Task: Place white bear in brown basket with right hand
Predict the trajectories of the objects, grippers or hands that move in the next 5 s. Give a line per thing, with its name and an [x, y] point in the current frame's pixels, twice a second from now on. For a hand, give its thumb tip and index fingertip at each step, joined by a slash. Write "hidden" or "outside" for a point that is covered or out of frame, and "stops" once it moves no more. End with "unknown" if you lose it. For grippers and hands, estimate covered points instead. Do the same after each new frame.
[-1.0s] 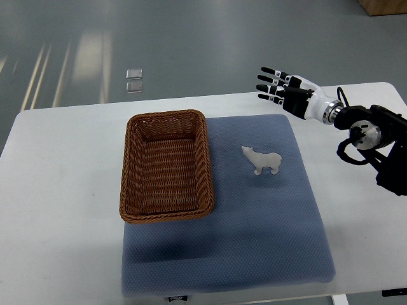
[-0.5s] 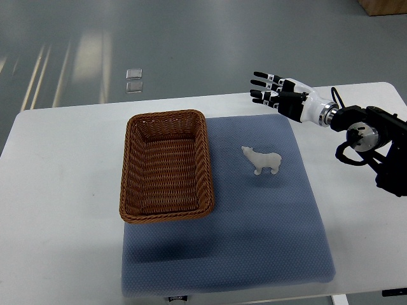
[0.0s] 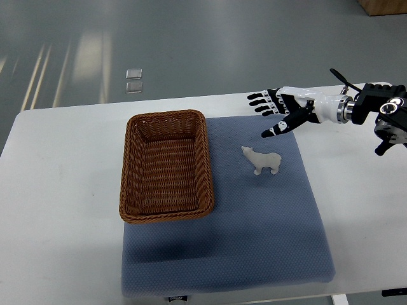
white toy bear: [262, 160] [262, 160] [262, 160] [261, 159] [247, 143] [219, 126] [193, 138] [172, 149] [171, 156] [170, 159] [170, 159]
black and white robot hand: [262, 135]/[263, 114] [275, 165]/[255, 130] [268, 172]/[249, 137] [264, 169]/[251, 146] [250, 151]/[242, 133] [223, 134]/[213, 116] [199, 146]/[186, 128] [178, 155]/[163, 136] [173, 155]/[150, 123] [155, 141]/[138, 102] [207, 112]/[198, 100]

